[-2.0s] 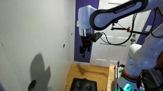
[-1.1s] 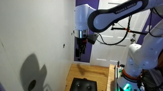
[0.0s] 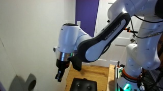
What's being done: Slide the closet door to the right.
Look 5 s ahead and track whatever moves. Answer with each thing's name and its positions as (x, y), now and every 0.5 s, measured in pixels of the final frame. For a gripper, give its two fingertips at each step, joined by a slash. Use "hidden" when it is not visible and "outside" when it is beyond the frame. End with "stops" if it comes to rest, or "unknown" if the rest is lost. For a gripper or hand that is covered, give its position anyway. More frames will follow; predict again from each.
white sliding closet door: (36, 42) (36, 42) (36, 42) (36, 42) (36, 42) (36, 42) (36, 42) (38, 42) (44, 42) (51, 41) (55, 41)
gripper: (60, 80)/(60, 81) (59, 79)/(59, 79) (53, 80)/(53, 80) (43, 84)/(43, 84) (37, 85)/(37, 85) (35, 83)/(35, 83) (35, 83)/(35, 83) (37, 81)/(37, 82) (43, 74)/(43, 74) (49, 66)/(49, 66) (54, 60)/(54, 60)

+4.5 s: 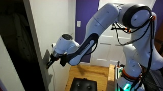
white sliding closet door: (52, 41) (55, 41) (59, 41) (62, 41) (63, 41) (63, 41) (63, 41) (63, 41) (63, 41) (63, 41) (64, 41)
gripper: (50, 65)/(49, 65) (54, 59)/(54, 59) (59, 54)/(59, 54) (64, 50)/(64, 50) (62, 54)/(62, 54) (62, 54)/(62, 54) (59, 52)/(59, 52) (58, 51)/(58, 51) (58, 51)/(58, 51) (59, 51)/(59, 51) (66, 46)/(66, 46)

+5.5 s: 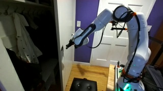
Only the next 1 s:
gripper: (66, 49)/(66, 49) (70, 52)/(69, 53) (78, 48)/(75, 50)

